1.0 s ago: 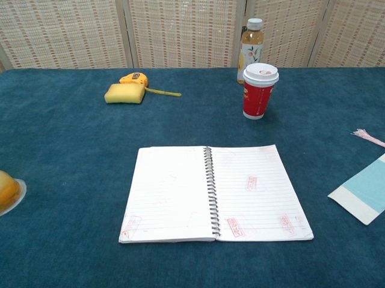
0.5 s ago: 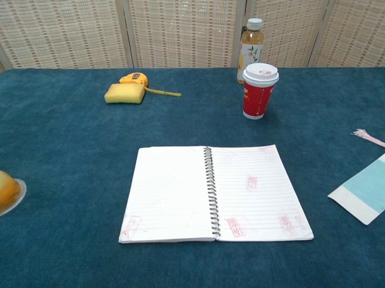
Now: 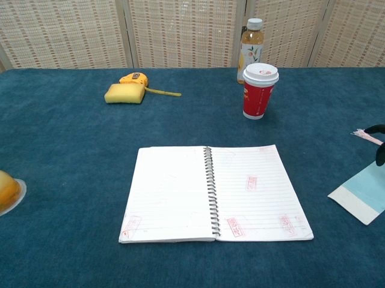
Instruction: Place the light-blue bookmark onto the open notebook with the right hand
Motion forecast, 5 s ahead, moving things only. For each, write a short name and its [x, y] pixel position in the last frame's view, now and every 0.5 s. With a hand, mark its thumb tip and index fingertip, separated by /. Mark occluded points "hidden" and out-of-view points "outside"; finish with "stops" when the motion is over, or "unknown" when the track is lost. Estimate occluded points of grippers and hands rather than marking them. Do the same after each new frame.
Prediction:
light-blue bookmark with pink tassel: [377, 185] [377, 185] [377, 186] [379, 186] [365, 176] [326, 163] [258, 172] [245, 185] [244, 191] [240, 190] [237, 190]
right robot hand: [384, 186]/[379, 165] [384, 194]/[359, 169] [384, 199]/[356, 173] [384, 202]/[360, 174] [375, 192]/[348, 164] [341, 174]/[308, 149] [276, 174]/[239, 158] [262, 185]/[224, 173] [260, 190]/[222, 179] [257, 190]/[218, 180] [254, 187]/[206, 173]

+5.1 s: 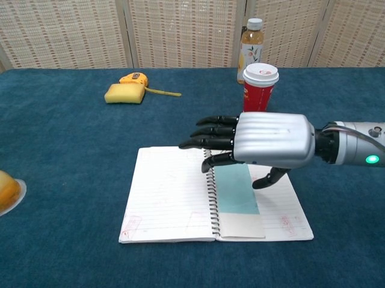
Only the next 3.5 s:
right robot hand: [253, 186]/[204, 172] [260, 167]/[221, 122] [249, 147]/[222, 110] [241, 144]/[218, 117] [235, 156]/[214, 133] [235, 164]/[214, 142] [243, 156]/[222, 126] [266, 130]/[245, 82]

